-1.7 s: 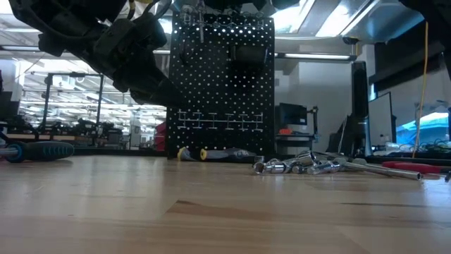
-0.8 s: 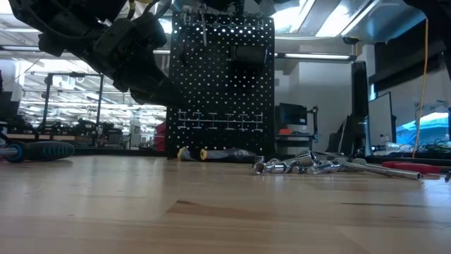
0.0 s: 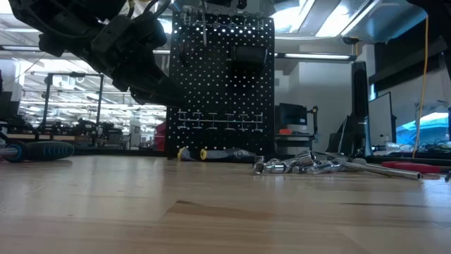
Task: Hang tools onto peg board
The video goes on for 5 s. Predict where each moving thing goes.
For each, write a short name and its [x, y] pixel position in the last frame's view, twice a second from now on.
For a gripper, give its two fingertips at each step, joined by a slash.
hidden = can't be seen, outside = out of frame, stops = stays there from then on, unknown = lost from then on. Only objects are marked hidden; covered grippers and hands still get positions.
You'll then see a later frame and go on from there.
short black-handled screwdriver: [359, 162] [359, 162] [359, 162] [359, 162] [359, 162] [359, 162] [360, 162] [363, 162] [369, 163] [353, 140] hidden
robot's right gripper: outside/[206, 0] outside outside [279, 7]/[281, 13] [344, 116]/[346, 107] [343, 129]/[353, 130] [340, 153]/[353, 154] [341, 161]/[354, 160] [345, 168]/[354, 166] [335, 150]/[341, 149] [285, 69]/[290, 71]

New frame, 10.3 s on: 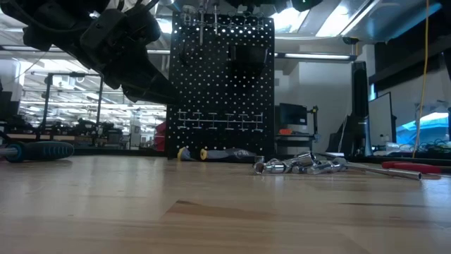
black-handled driver with thick shaft: [354, 165] [354, 165] [354, 165] [354, 165] [354, 165] [354, 165] [354, 165] [354, 165] [354, 164] [355, 164] [344, 148]
robot's right gripper: outside outside outside outside outside outside [354, 23]/[338, 45] [342, 112]/[344, 111] [324, 142]/[334, 143] [322, 163]/[330, 163] [324, 169]/[328, 169]

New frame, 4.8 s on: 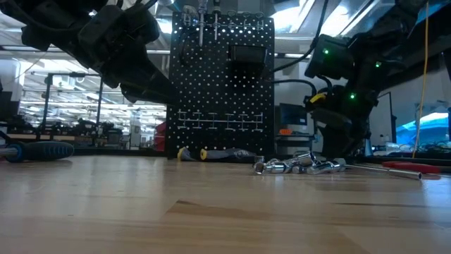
black-handled driver with thick shaft: [355, 164] [328, 123] [301, 83] [259, 50] [240, 37] [238, 35] [237, 30] [236, 25] [227, 21] [203, 22] [219, 5]
robot's left gripper: [177, 102]/[175, 95] [177, 102]/[175, 95] [195, 68]/[193, 55] [210, 8]/outside outside outside outside outside outside outside outside
robot's right gripper: [323, 169]/[329, 169] [325, 164]/[330, 164] [278, 80]/[280, 87] [238, 12]/[237, 24] outside/[217, 11] outside/[217, 11] outside/[216, 4] outside outside outside outside

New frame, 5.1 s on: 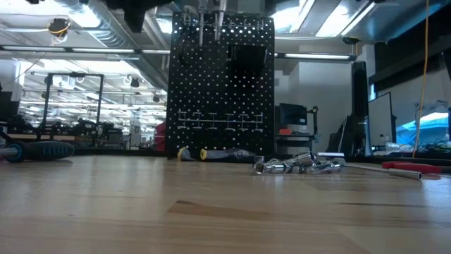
black-handled driver with thick shaft: [224, 0] [225, 0] [225, 0] [227, 0] hidden hidden hidden hidden [259, 1] [259, 3] [259, 8]
robot's left gripper: outside [162, 47]/[162, 47] [163, 51]/[163, 51] [162, 54]/[162, 53] [162, 54]/[162, 54] [161, 58]/[161, 58] stops
robot's right gripper: outside outside outside outside outside outside outside outside outside outside/[258, 2] [253, 5]/[260, 9]

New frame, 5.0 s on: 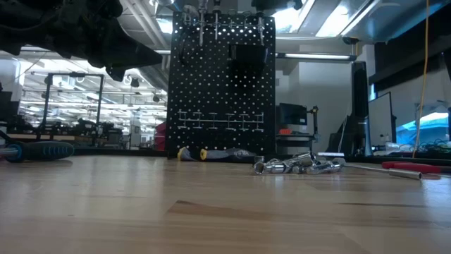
long nut driver with socket tip: [365, 168] [365, 168] [365, 168] [365, 168] [365, 168] [365, 168] [365, 168] [360, 163] [346, 151] [332, 139] [280, 70]
robot's right gripper: [253, 5]/[260, 9] outside outside [297, 7]/[300, 22] [310, 79]/[316, 85] [315, 144]/[324, 145] [311, 167]/[319, 166] [310, 169]/[317, 168] [311, 168]/[314, 167] [294, 137]/[297, 137] [249, 59]/[252, 63]

